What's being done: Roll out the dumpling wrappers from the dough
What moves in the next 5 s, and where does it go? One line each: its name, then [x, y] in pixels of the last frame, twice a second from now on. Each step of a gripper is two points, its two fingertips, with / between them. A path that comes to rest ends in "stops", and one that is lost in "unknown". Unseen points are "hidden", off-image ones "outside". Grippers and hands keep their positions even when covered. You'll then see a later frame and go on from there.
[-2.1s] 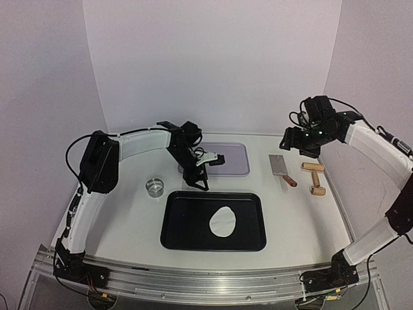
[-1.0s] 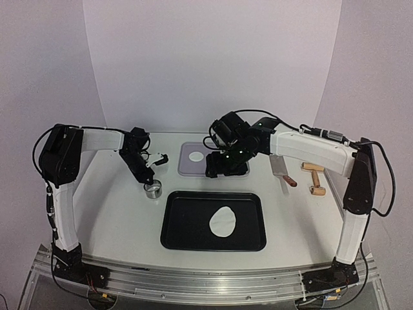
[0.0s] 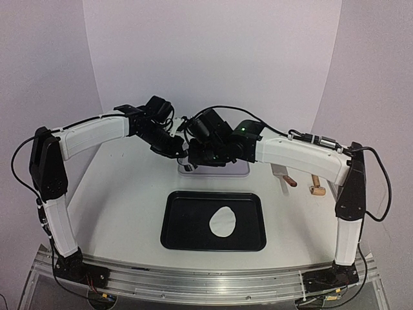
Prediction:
metal ring cutter: [187, 161] [190, 164] [210, 194] [221, 215] [222, 218] [222, 220] stops
robot's left gripper: [183, 156]/[183, 156] [185, 159]/[185, 159] [207, 189]/[207, 189] [218, 211]/[218, 211] [219, 213]/[219, 213] [218, 214]/[218, 214] [220, 215]/[220, 215] stops
robot's right gripper: [193, 155]/[202, 156] [199, 158]/[199, 158] [222, 189]/[222, 189] [232, 212]/[232, 212] [233, 214]/[233, 214] [232, 215]/[232, 215] [233, 218]/[233, 218] stops

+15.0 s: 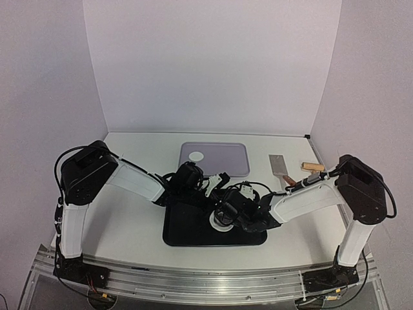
metal ring cutter: [223, 216] [222, 216] [222, 215] [225, 217] [222, 213] [210, 198] [152, 192] [136, 201] stops
robot's left gripper: [222, 209]/[222, 209] [220, 210]/[220, 210] [221, 209]/[221, 209] [225, 210]/[225, 210] [222, 211]/[222, 211] [211, 188]/[211, 188] [150, 183]/[150, 183] [130, 193]/[130, 193] [129, 194]/[133, 197] [141, 159]/[148, 167] [180, 178]/[182, 189]
robot's right gripper: [234, 216]/[234, 216] [232, 217]/[232, 217] [233, 216]/[233, 216] [235, 217]/[235, 217] [234, 216]/[234, 216] [222, 194]/[222, 194] [160, 190]/[174, 189] [171, 189]/[192, 186] [246, 168]/[271, 172] [287, 178]/[311, 179] [278, 184]/[290, 184]

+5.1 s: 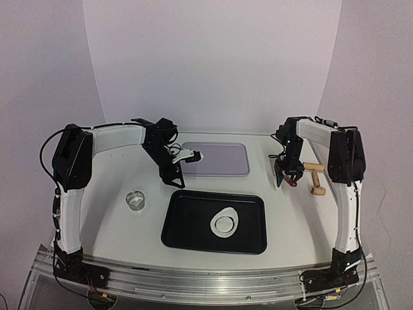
metal spatula with wooden handle: [281, 169] [284, 168] [287, 165] [283, 170] [279, 179] [278, 195] [277, 201] [271, 207] [271, 217] [272, 226] [271, 225]
robot's left gripper: [181, 176]/[183, 188] [184, 175]/[186, 186] [191, 177]/[192, 189] [200, 185]/[200, 195] [204, 193]/[203, 198] [201, 198]/[201, 200] stops
robot's right gripper: [278, 185]/[290, 185] [286, 186]/[293, 185] [293, 182]/[298, 181] [300, 173]/[303, 169] [312, 192]/[313, 187] [312, 205]/[313, 200] [309, 204]/[309, 199] [303, 209]/[303, 203] [304, 222]/[304, 217] [307, 237]/[308, 232] [306, 235]/[308, 230]

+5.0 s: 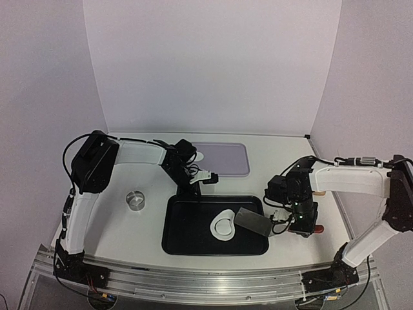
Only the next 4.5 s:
flat white dough sheet: [223, 225] [223, 225] [222, 225] [221, 225] [200, 229] [166, 238] [162, 244] [158, 251] stops
metal spatula with wooden handle: [271, 225] [270, 222] [268, 220] [261, 218] [234, 220] [201, 225] [205, 223] [209, 220] [207, 230] [217, 223]
robot's left gripper: [200, 199]/[200, 200] [200, 200]/[200, 201] [200, 200]/[200, 201] [200, 200]/[200, 201] [200, 200]/[200, 201] [200, 200]/[200, 201] [200, 200]/[200, 201] [200, 199]/[200, 201] [199, 194]/[199, 203] [201, 178]/[201, 190]
robot's right gripper: [306, 234]/[307, 229] [306, 230]/[307, 225] [305, 227]/[305, 222] [297, 224]/[297, 218] [279, 224]/[279, 218] [246, 230]/[246, 224] [251, 228]/[251, 222] [254, 223]/[255, 217] [239, 249]/[241, 242] [256, 245]/[260, 240]

